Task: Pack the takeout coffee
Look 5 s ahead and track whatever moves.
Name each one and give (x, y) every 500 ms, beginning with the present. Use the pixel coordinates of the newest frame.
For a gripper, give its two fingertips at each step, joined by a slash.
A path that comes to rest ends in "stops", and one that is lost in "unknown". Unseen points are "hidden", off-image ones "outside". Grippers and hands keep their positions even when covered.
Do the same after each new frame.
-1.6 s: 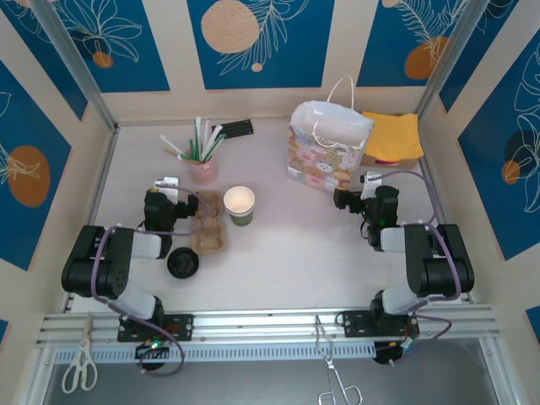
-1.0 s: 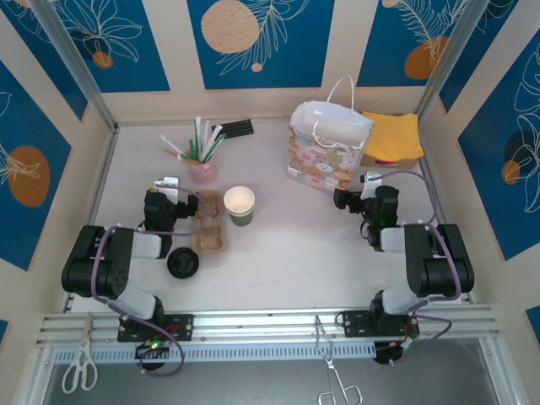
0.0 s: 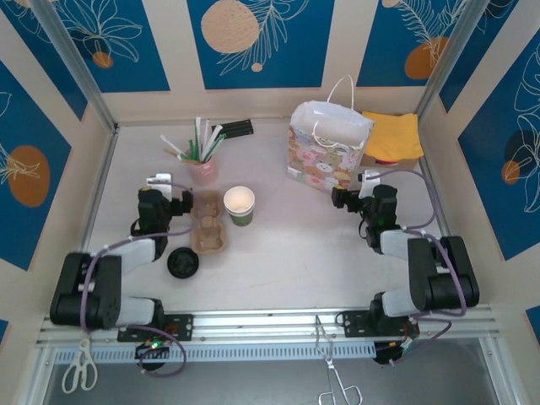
robot's left gripper: (154, 189)/(184, 189) (143, 198)/(171, 184) (175, 215)/(198, 202) (217, 200)/(232, 198) (223, 199)/(233, 199) (222, 199)/(232, 198) (222, 199)/(231, 199) (222, 201)/(230, 201) (225, 201)/(226, 201) (221, 197)/(221, 197) (219, 197)/(219, 197)
robot's right gripper: (339, 187)/(366, 185) (366, 183)/(392, 195) (335, 192)/(361, 201) (294, 206)/(324, 205) stops

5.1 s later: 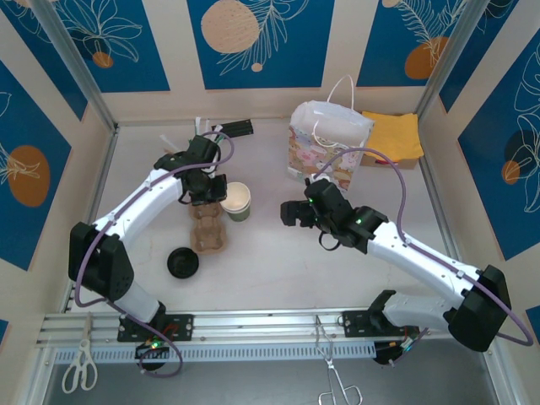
robot's right gripper: (289, 208)/(319, 205) (263, 202)/(285, 207) (257, 207)/(273, 217) (253, 207)/(268, 218) (253, 206)/(266, 218) (253, 206)/(267, 218) (253, 207)/(267, 218) (254, 209)/(268, 220) (251, 202)/(263, 212) stops

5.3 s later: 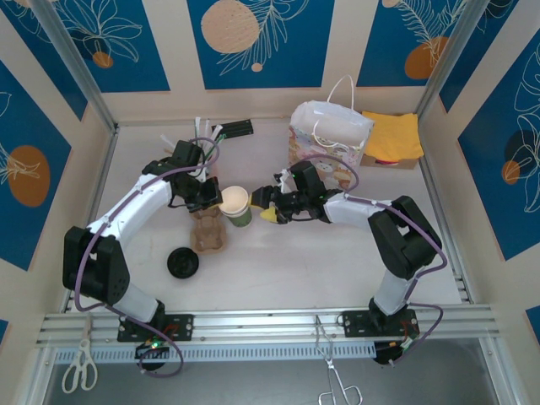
green paper cup: (235, 203) (235, 203) (236, 201) (241, 197) (247, 193) (256, 196) (273, 225) (276, 237) stops
robot's left gripper: (219, 203)/(219, 203) (220, 202)/(220, 202) (221, 201)/(221, 201) (220, 195)/(220, 195) (214, 181)/(214, 181) (241, 192)/(241, 192) (258, 225)/(258, 225) (262, 233)/(262, 233) (260, 234)/(264, 234) (250, 222)/(273, 222) (205, 209)/(237, 204)
robot's right gripper: (249, 204)/(261, 214) (250, 206)/(262, 216) (252, 208)/(264, 218) (254, 207)/(267, 217) (265, 195)/(282, 206) (303, 186)/(323, 198) (314, 202)/(334, 213) (309, 207)/(330, 218) (303, 209)/(324, 219) (295, 207)/(318, 214) (274, 201)/(301, 203)

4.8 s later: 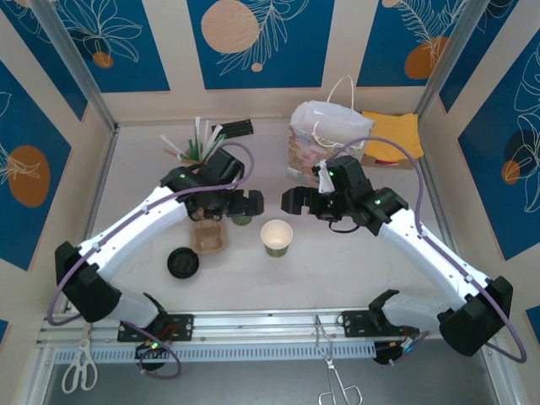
robot's left gripper: (225, 209)/(256, 208) (178, 218)/(210, 210) (174, 224)/(206, 218) (186, 226)/(210, 222) (190, 221)/(211, 218) (172, 246)/(187, 241) (164, 267)/(177, 261) (165, 270)/(175, 264) (166, 271)/(174, 267) (168, 271)/(170, 269) (166, 266)/(166, 266)
robot's right gripper: (284, 204)/(310, 208) (260, 200)/(290, 199) (251, 205)/(282, 201) (260, 205)/(291, 203) (263, 205)/(293, 204) (260, 206)/(289, 204) (256, 208)/(286, 206) stops

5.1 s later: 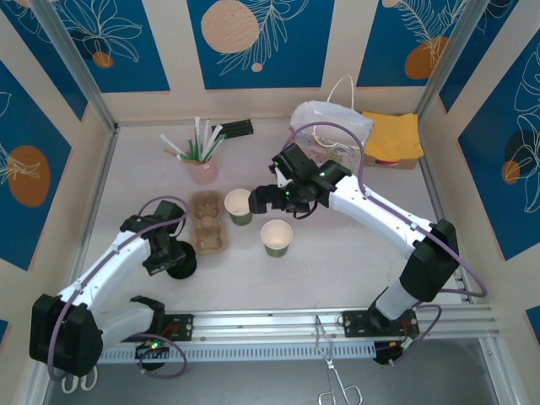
black cup lid: (180, 256) (194, 239) (210, 215) (218, 195) (219, 185) (219, 181) (219, 179) stops
robot's left gripper: (166, 264)/(166, 264) (179, 248)/(179, 248) (206, 223)/(206, 223) (215, 202)/(215, 202) (216, 193)/(216, 193) (216, 189)/(216, 189) (218, 187)/(218, 187) stops
robot's right gripper: (256, 208)/(285, 206) (248, 204)/(276, 202) (241, 189)/(260, 193) (236, 177)/(245, 189) (229, 175)/(236, 190) (227, 174)/(233, 190) (227, 173)/(233, 190) (226, 173)/(231, 190) (225, 171)/(230, 189) stops

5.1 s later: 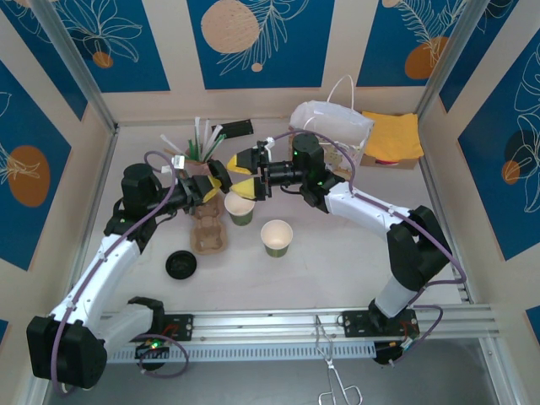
black cup lid: (219, 176) (219, 176) (219, 176) (219, 176) (220, 176) (221, 174) (223, 171) (236, 170) (249, 168) (284, 175) (300, 201)
robot's left gripper: (219, 183)/(219, 183) (219, 184)/(219, 184) (219, 184)/(219, 184) (219, 184)/(219, 184) (219, 184)/(219, 184) (218, 188)/(219, 183) (218, 190)/(220, 184) (209, 191)/(219, 175) (196, 194)/(214, 179) (216, 198)/(243, 193) (222, 201)/(252, 199)
robot's right gripper: (227, 168)/(232, 187) (226, 166)/(230, 185) (222, 167)/(227, 185) (222, 167)/(226, 185) (221, 168)/(226, 185) (224, 166)/(228, 182) (226, 163)/(230, 180) (231, 161)/(236, 178) (252, 161)/(258, 175) (284, 171)/(294, 182) (298, 200)/(315, 205)

